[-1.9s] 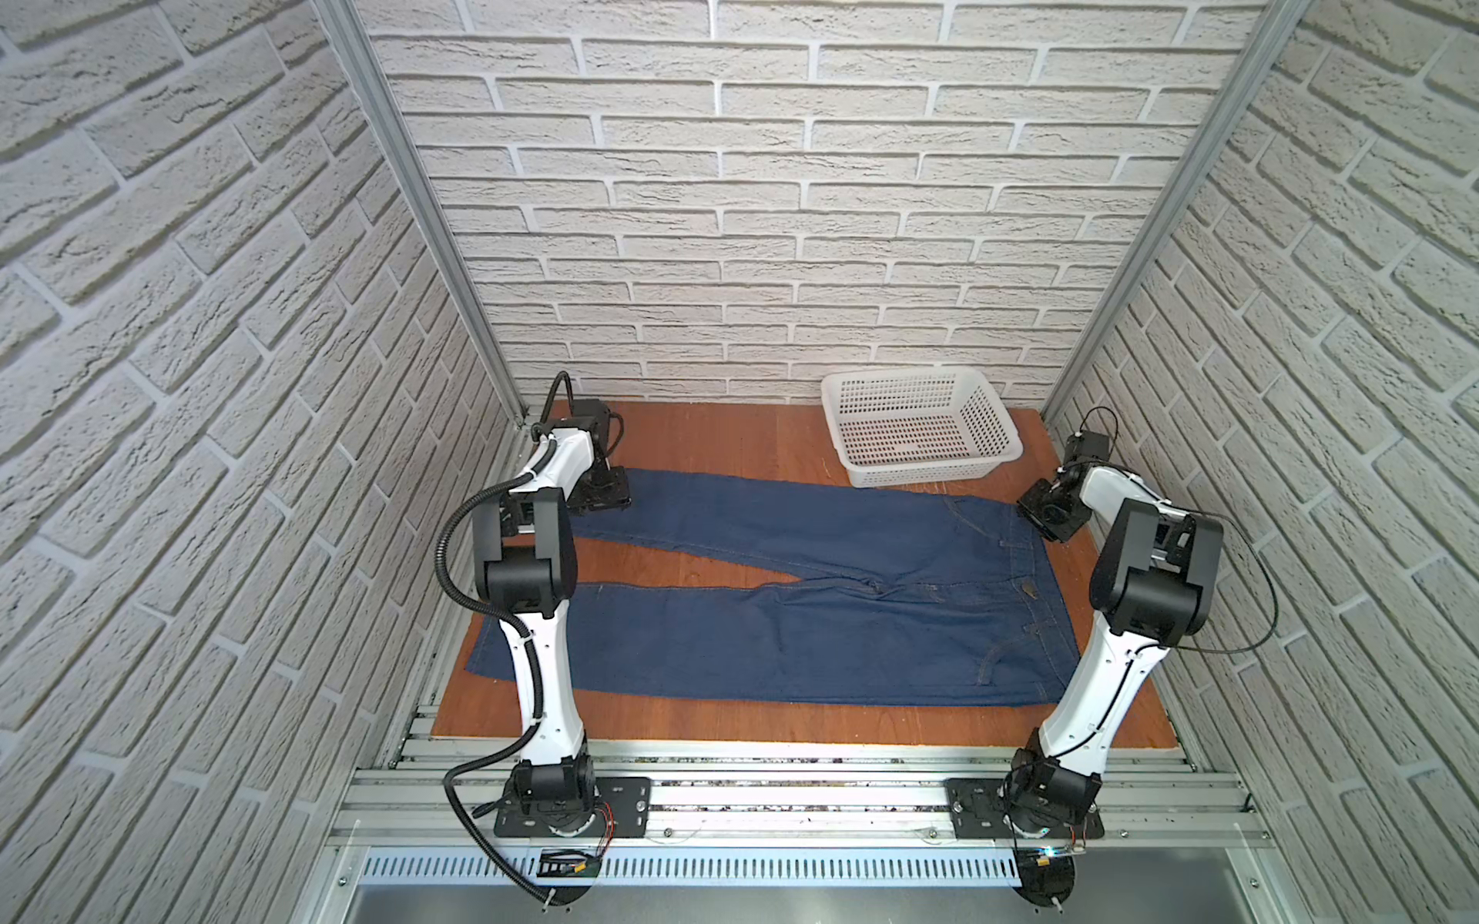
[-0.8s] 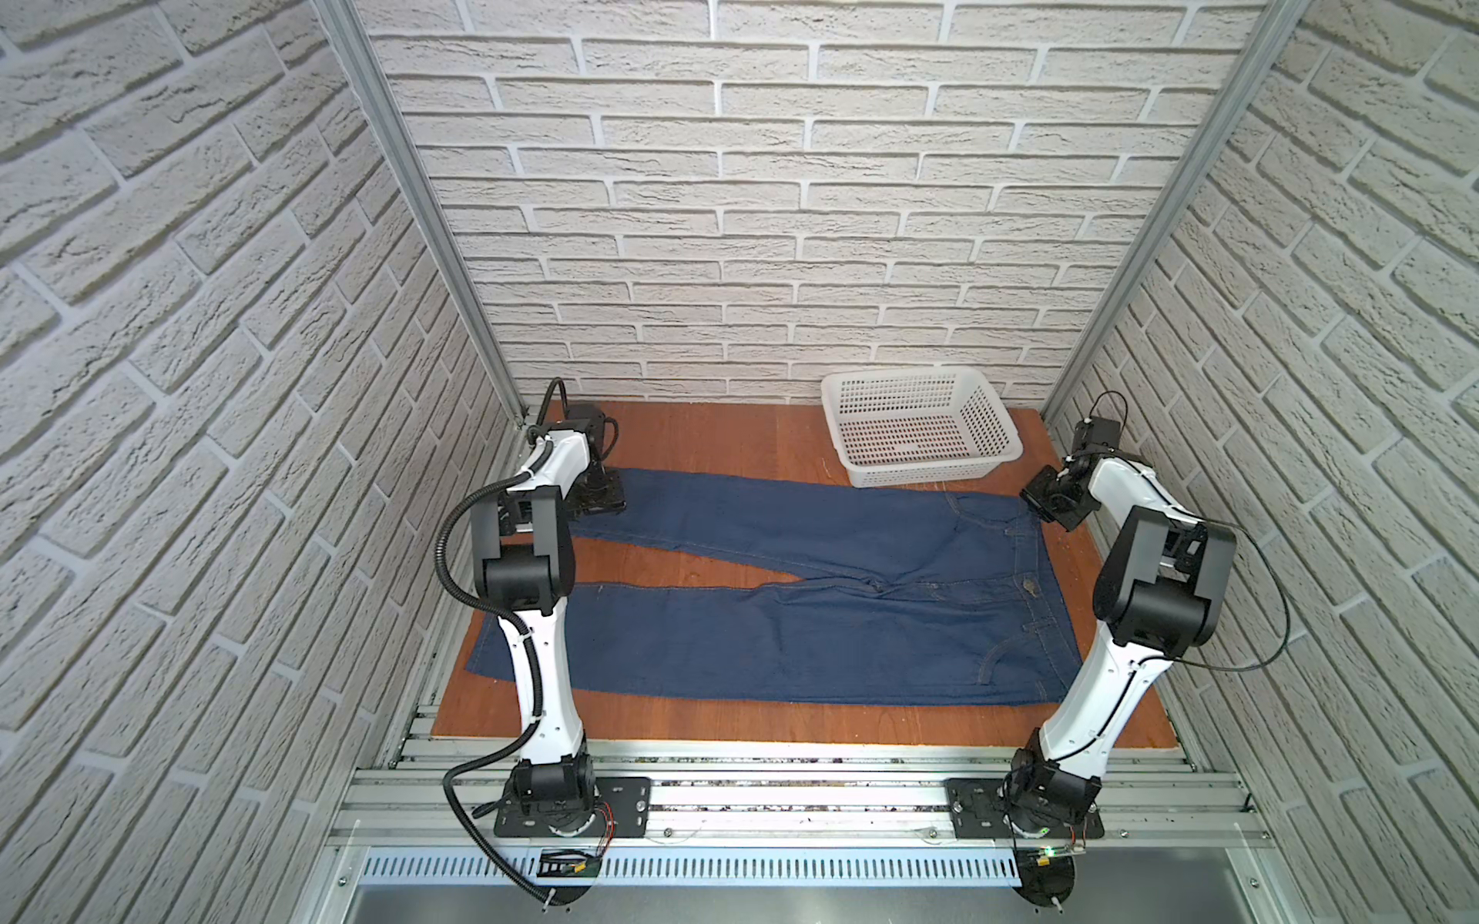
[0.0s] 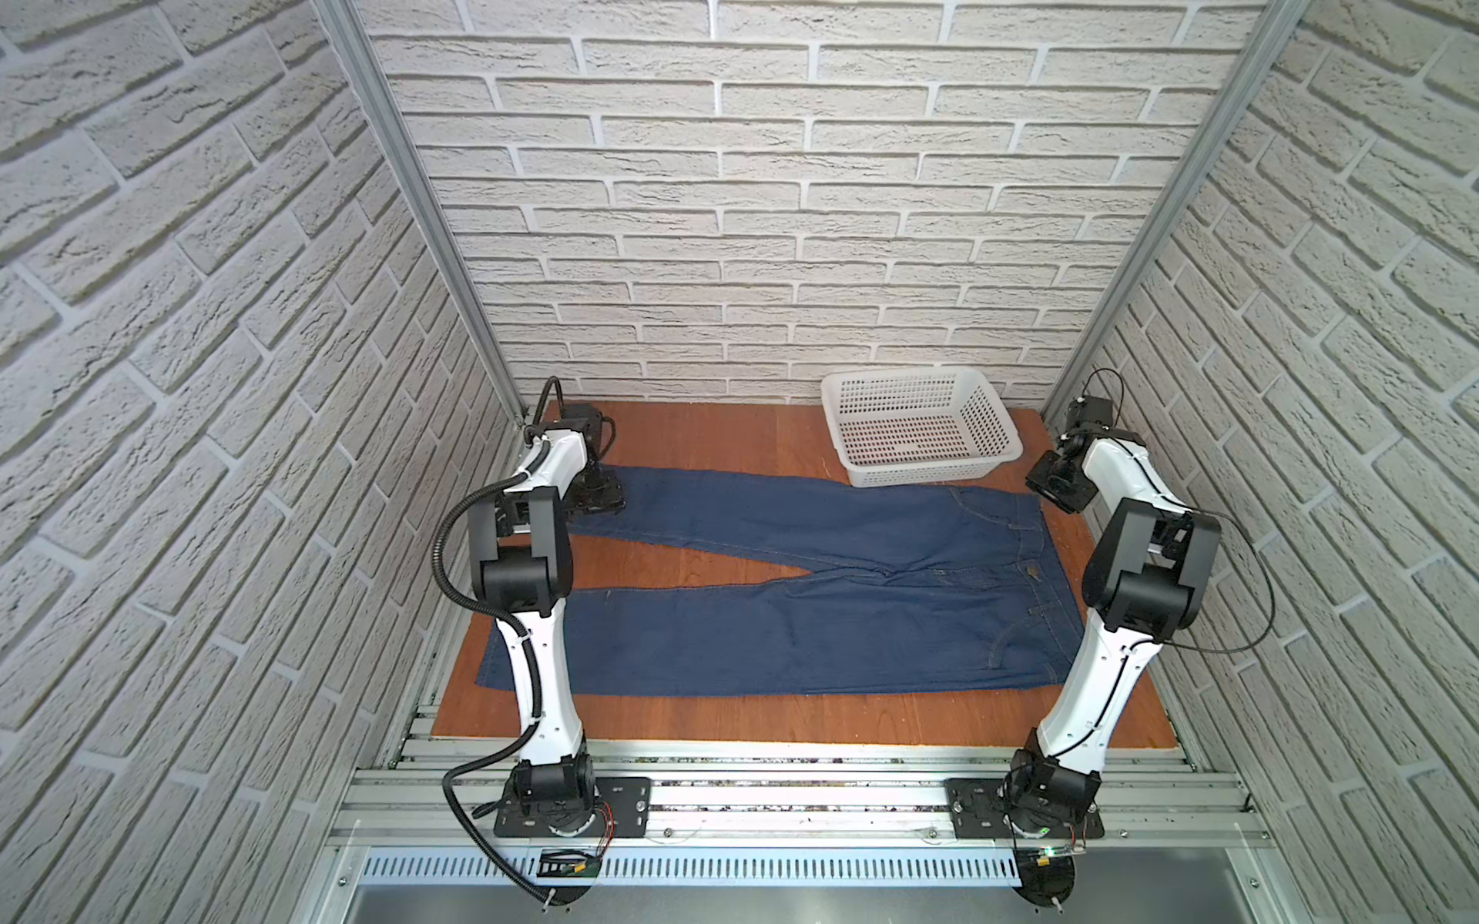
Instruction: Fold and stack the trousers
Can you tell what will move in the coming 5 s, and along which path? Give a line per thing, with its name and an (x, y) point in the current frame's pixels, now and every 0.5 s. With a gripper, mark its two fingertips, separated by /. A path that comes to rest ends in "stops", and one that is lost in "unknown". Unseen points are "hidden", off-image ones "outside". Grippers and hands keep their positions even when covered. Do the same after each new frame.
robot's left gripper: (578, 519)/(613, 510) (574, 501)/(615, 489) (584, 534)/(624, 521) (585, 532)/(625, 519) (584, 531)/(625, 519) (584, 531)/(625, 519) (584, 532)/(625, 519) (579, 541)/(621, 526) (600, 650)/(629, 631) (583, 665)/(605, 645) (573, 660)/(602, 628)
robot's right gripper: (1039, 489)/(1058, 503) (1058, 505)/(1077, 519) (1032, 529)/(1052, 544) (1028, 532)/(1036, 540) (1030, 534)/(1047, 548) (1027, 541)/(1031, 544) (1052, 511)/(1058, 514) (1048, 543)/(1069, 559) (1021, 610)/(1036, 629) (1045, 645)/(1059, 665) (1062, 642)/(1076, 663)

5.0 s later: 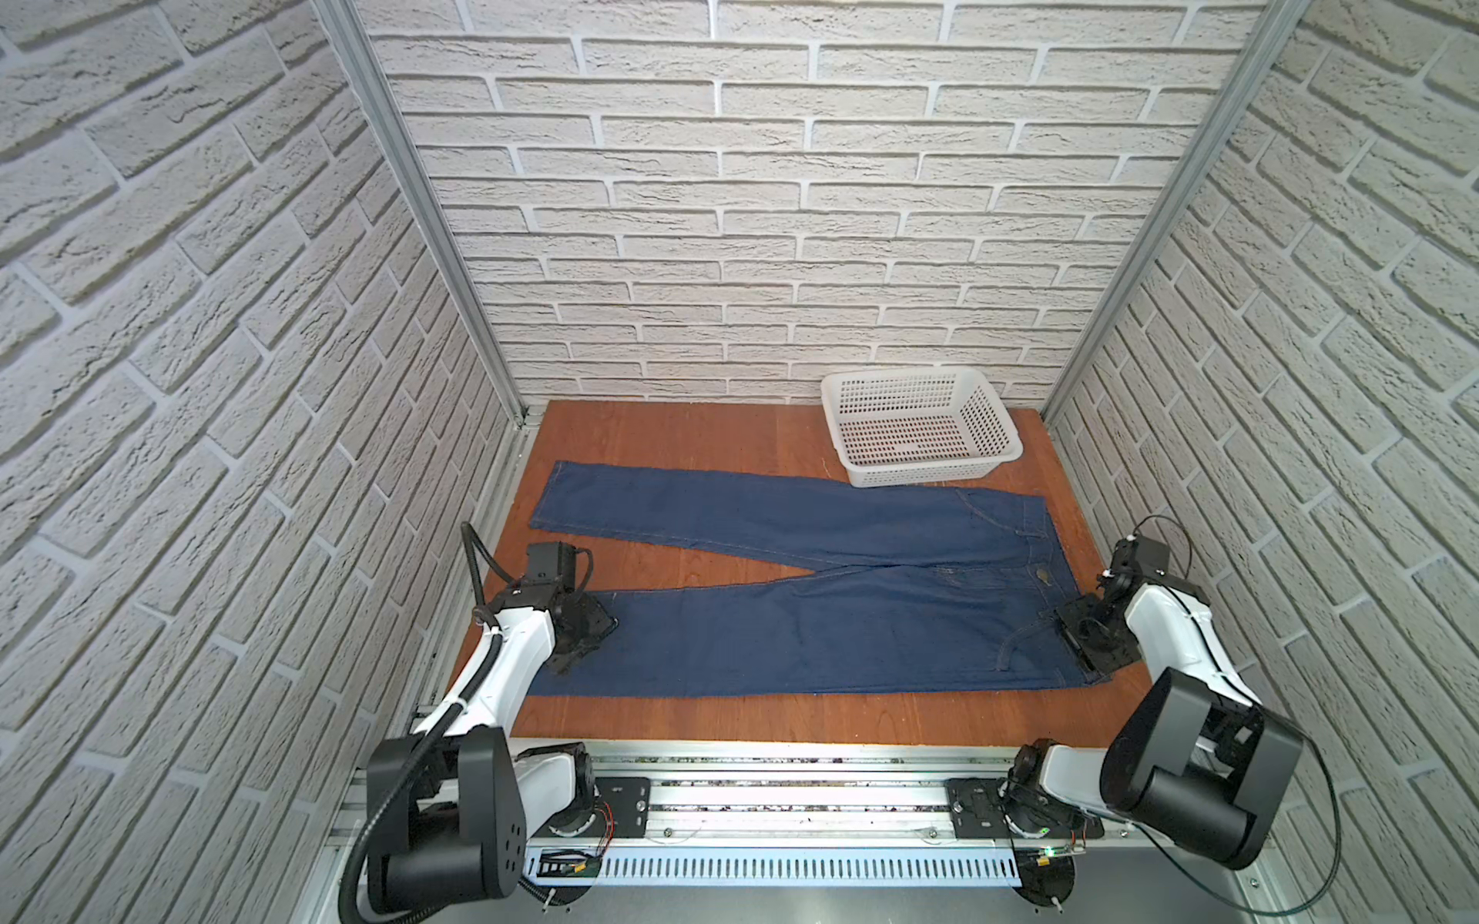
robot's left gripper: (573, 660)/(602, 628) (564, 554)/(601, 521) (568, 513)/(607, 484) (561, 512)/(599, 484) (559, 512)/(598, 483) (558, 512)/(596, 483) (542, 504)/(580, 474) stops
robot's right gripper: (1062, 642)/(1076, 663) (1072, 514)/(1084, 532) (1042, 473)/(1056, 489) (1032, 478)/(1045, 493) (1035, 484)/(1049, 499) (1035, 490)/(1038, 493) (1047, 511)/(1047, 511) (1076, 492)/(1077, 493) (1046, 495)/(1057, 511) (1043, 486)/(1055, 501) (1034, 489)/(1044, 501)

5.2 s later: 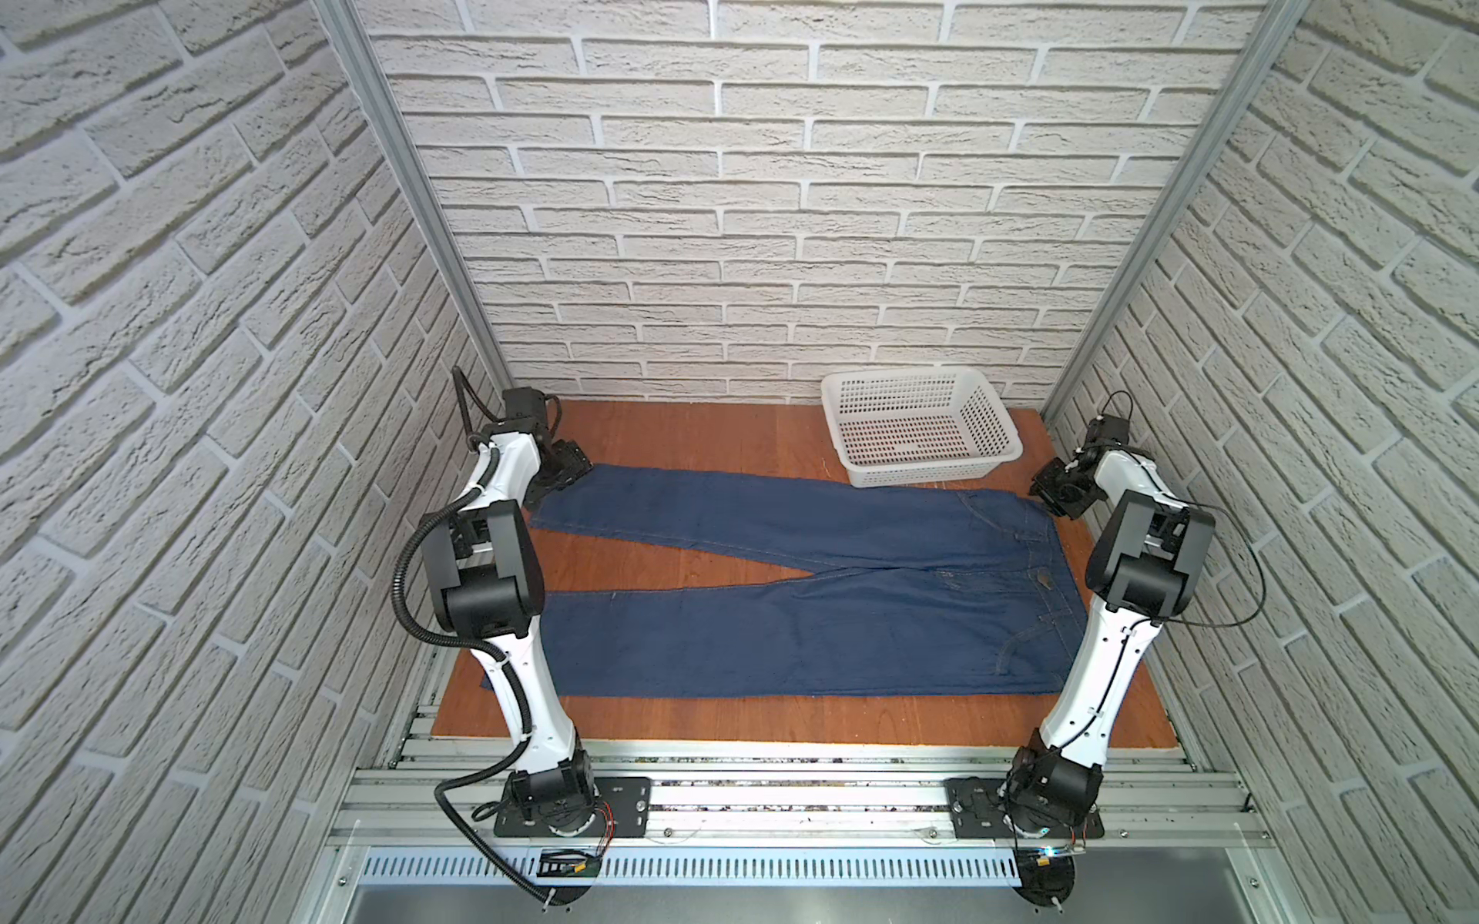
robot's left gripper: (543, 498)/(578, 470) (537, 499)/(572, 469) (533, 499)/(568, 470) (531, 498)/(566, 468) (522, 492)/(557, 462) (530, 470)/(559, 447) (549, 479)/(578, 457) (550, 482)/(565, 472) (556, 510)/(557, 510) (534, 505)/(558, 490) (539, 509)/(566, 492)

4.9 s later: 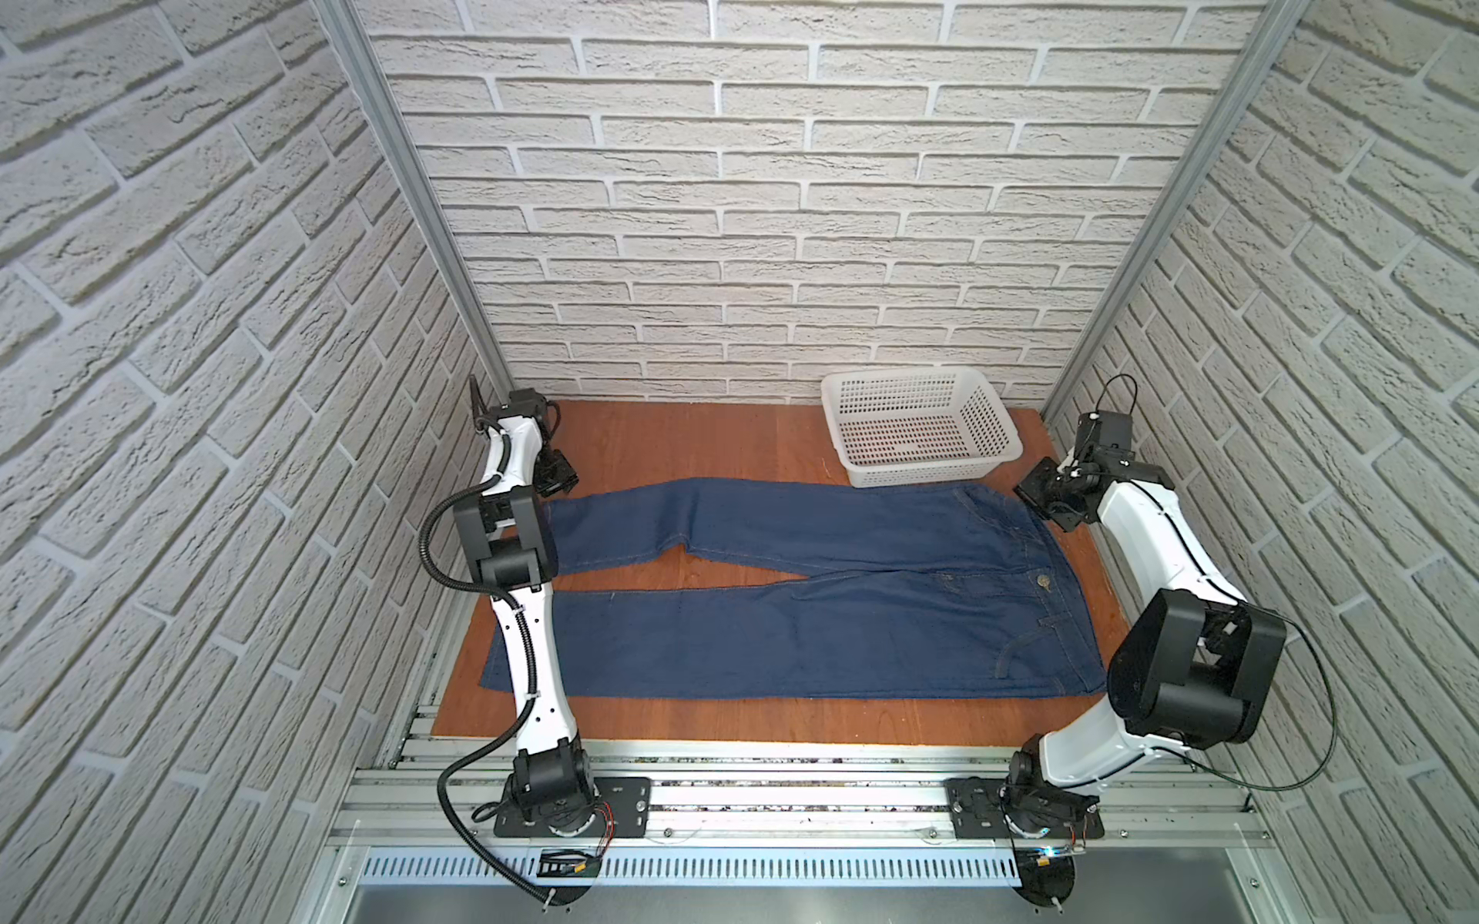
blue denim trousers: (825, 598) (825, 598) (818, 596) (804, 594) (802, 594) (809, 553) (815, 532) (812, 544) (793, 571) (784, 585) (780, 595)
robot's left gripper: (539, 507)/(566, 490) (549, 511)/(559, 505) (543, 489)/(544, 488) (503, 488)/(504, 488) (492, 498)/(493, 497) (497, 411)/(498, 410) (501, 389)/(501, 389) (486, 434)/(487, 433) (471, 482)/(471, 481) (471, 557)/(471, 556) (462, 606)/(462, 605)
robot's right gripper: (1022, 497)/(1022, 497) (1022, 497)/(1022, 497) (1025, 497)/(1025, 497) (1048, 495)/(1048, 495) (1072, 509)/(1072, 509) (1078, 441)/(1079, 442) (1076, 425)/(1076, 425) (1076, 421)/(1076, 421) (1087, 469)/(1087, 469) (1098, 511)/(1098, 512) (1096, 542)/(1096, 542)

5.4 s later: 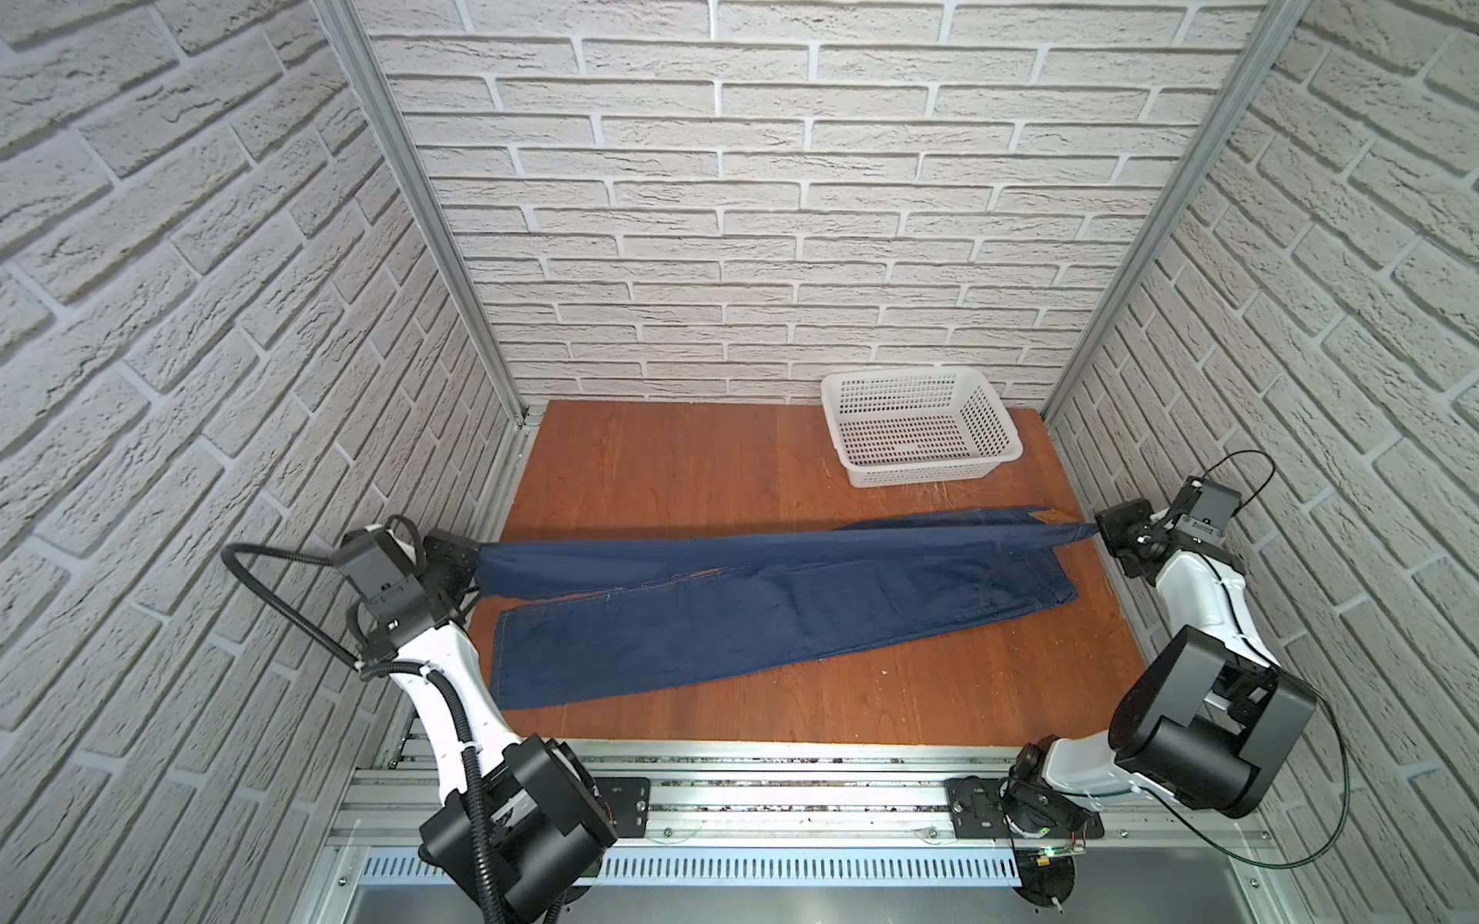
blue denim trousers: (776, 603) (789, 603) (790, 605) (790, 605) (788, 607) (788, 608) (788, 608) (805, 617) (832, 631) stops
robot's left gripper: (461, 548)/(461, 547) (474, 581)/(475, 580) (473, 621)/(473, 620) (469, 635)/(471, 624) (453, 634)/(463, 588) (553, 619)/(573, 582) (575, 646)/(595, 609) (566, 640)/(590, 601) (549, 620)/(576, 589) (546, 636)/(576, 610) (550, 644)/(581, 619)
robot's right gripper: (1106, 525)/(1106, 525) (1107, 546)/(1107, 547) (1106, 564)/(1106, 564) (1107, 570)/(1111, 579) (1087, 553)/(1092, 563) (948, 546)/(956, 553) (920, 592)/(928, 598) (946, 600)/(955, 608) (991, 625)/(1001, 635) (917, 601)/(927, 607) (889, 626)/(895, 628)

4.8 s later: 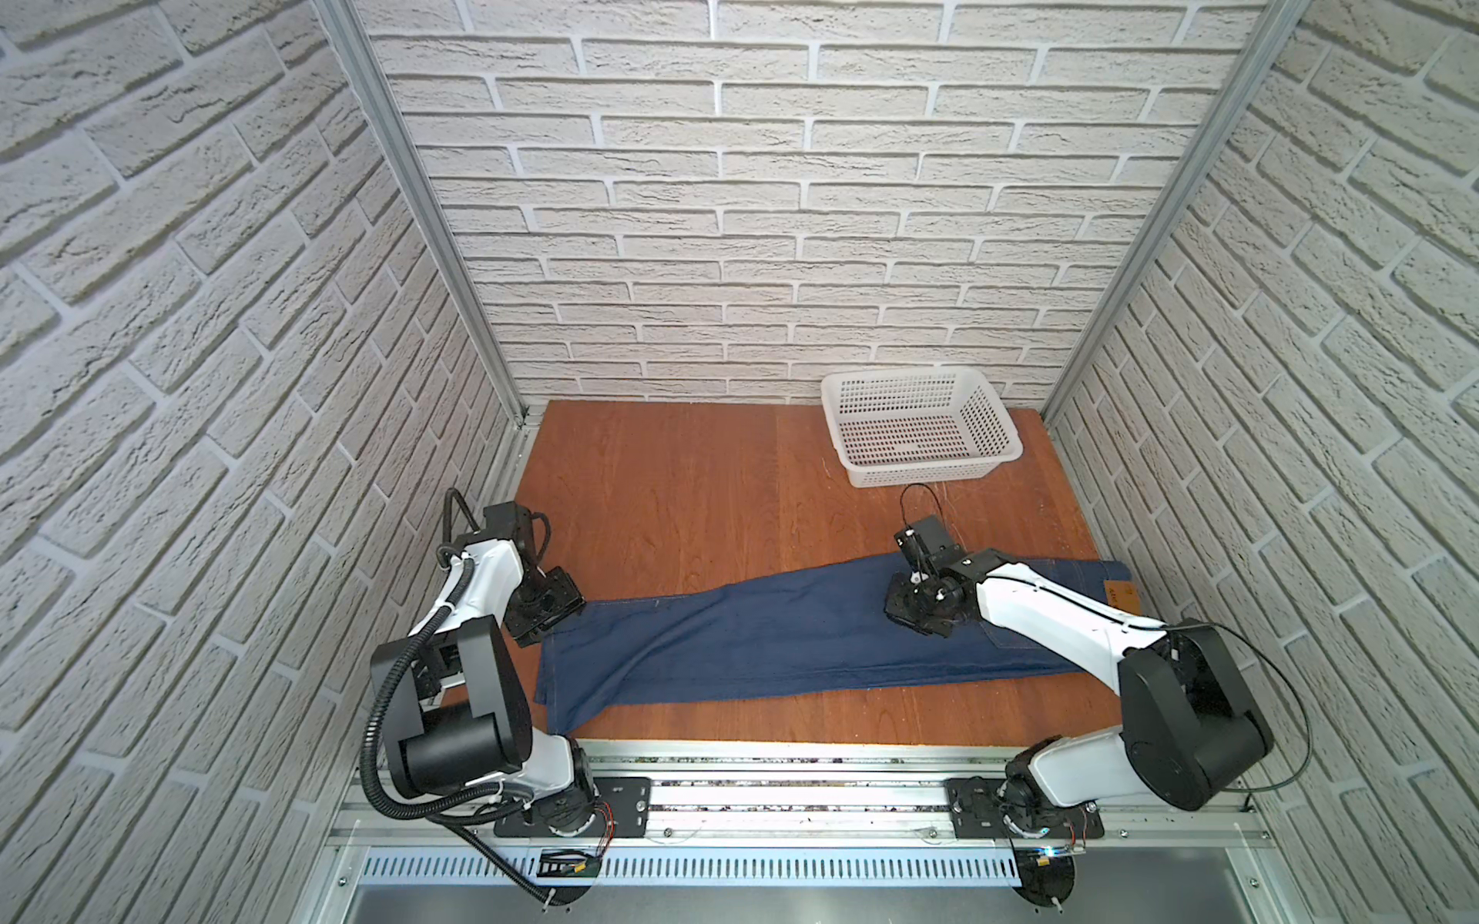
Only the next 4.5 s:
blue denim trousers: (832, 631) (830, 620) (827, 603) stops
robot's left gripper: (545, 639)/(577, 614) (556, 645)/(588, 620) (560, 584)/(591, 561) (535, 624)/(567, 598) (563, 651)/(586, 631) (568, 639)/(568, 639) (545, 585)/(545, 585) (547, 579)/(547, 578) (544, 602)/(544, 602) (514, 604)/(553, 579)

